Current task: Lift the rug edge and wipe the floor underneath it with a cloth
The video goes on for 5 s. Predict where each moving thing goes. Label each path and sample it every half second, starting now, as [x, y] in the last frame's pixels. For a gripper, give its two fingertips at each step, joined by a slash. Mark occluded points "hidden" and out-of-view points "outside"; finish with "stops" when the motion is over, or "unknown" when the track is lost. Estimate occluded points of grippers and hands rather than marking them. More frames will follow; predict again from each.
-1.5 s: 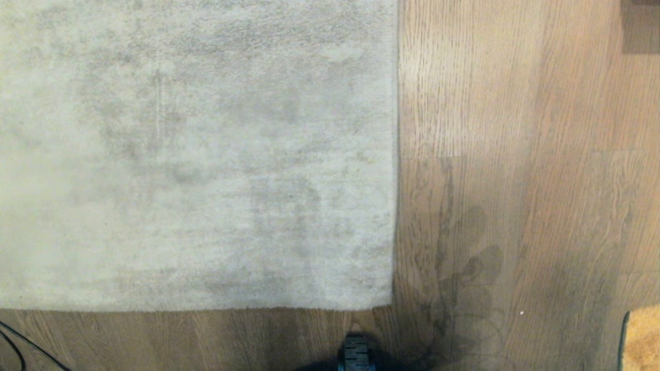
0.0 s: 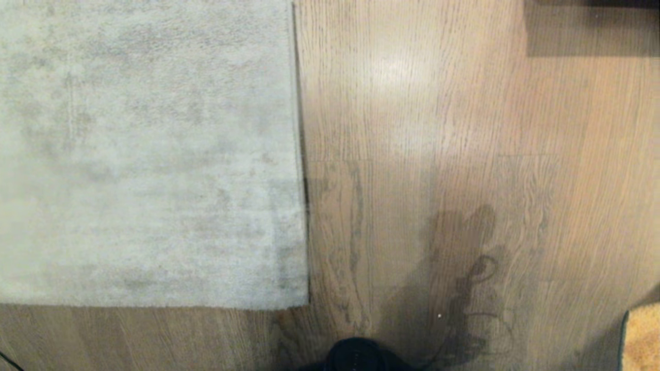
orange cloth with gray trim: [649, 347] [649, 347] [649, 347] [649, 347] [649, 347] [649, 347] [649, 347] [655, 339] [648, 300] [639, 259] [625, 224]
robot's right gripper: outside outside outside outside outside outside outside outside outside outside [635, 221]/[639, 222]

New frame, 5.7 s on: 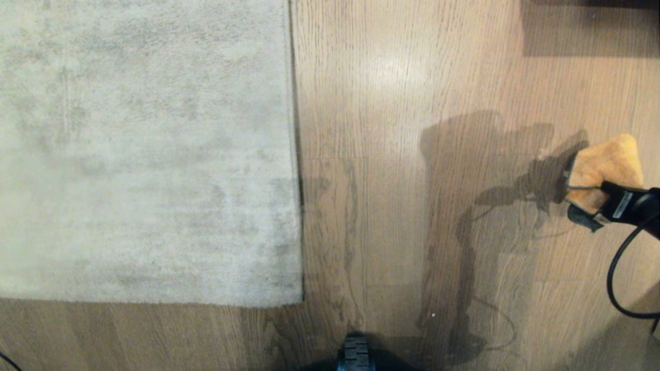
orange cloth with gray trim: [603, 180] [591, 182] [582, 183] stops
robot's right gripper: [614, 182]/[618, 183] [602, 184]/[605, 185] [588, 186]/[612, 189] [581, 181]/[626, 185] [587, 171]/[642, 174] [594, 181]/[657, 183] [610, 194]/[659, 194] [644, 203]/[645, 203] [644, 218]/[645, 218] [641, 237]/[642, 237] [629, 253]/[631, 253]

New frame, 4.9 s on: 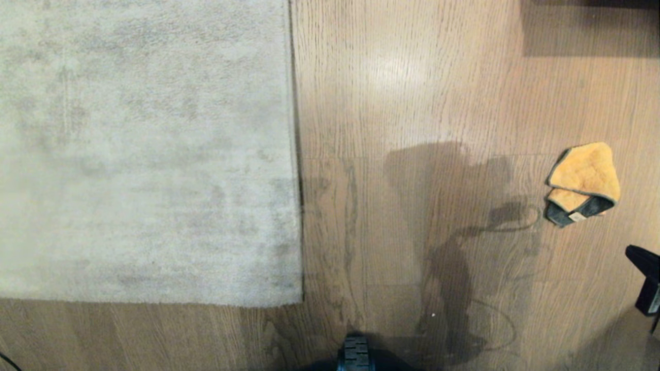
robot's right gripper: [636, 248]/[638, 248] [626, 273]/[627, 273] [651, 335]/[652, 335] outside outside outside stops

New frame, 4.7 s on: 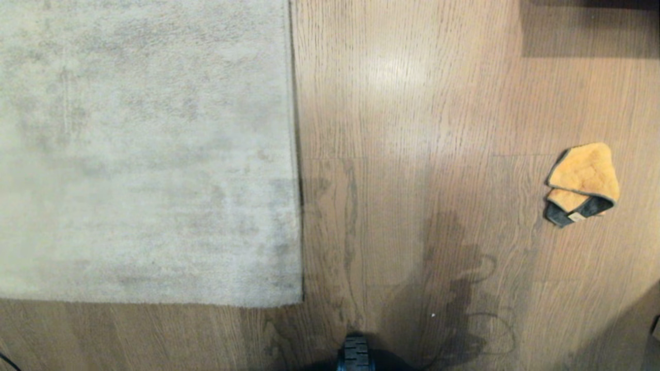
orange cloth with gray trim: [583, 183] [583, 183] [582, 184] [562, 193] [542, 205] [529, 217] [516, 229] [504, 241] [497, 254] [490, 268] [485, 282]

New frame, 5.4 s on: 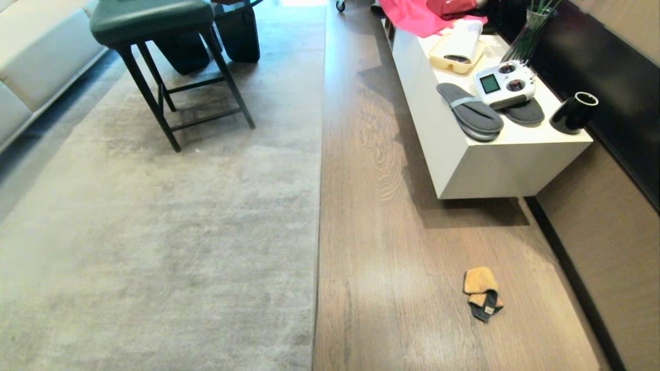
orange cloth with gray trim: [482, 293] [480, 304] [479, 315] [478, 319] [478, 319] [478, 319] [478, 319] [478, 319] [478, 319] [477, 321] [471, 329]

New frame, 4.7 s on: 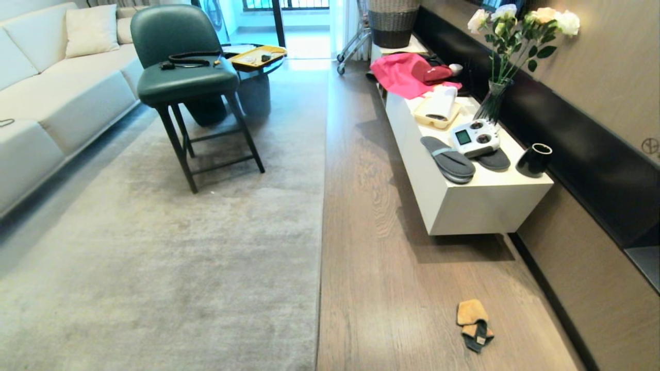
orange cloth with gray trim: [474, 325] [468, 332] [461, 338] [457, 342] [453, 345] [448, 349] stops

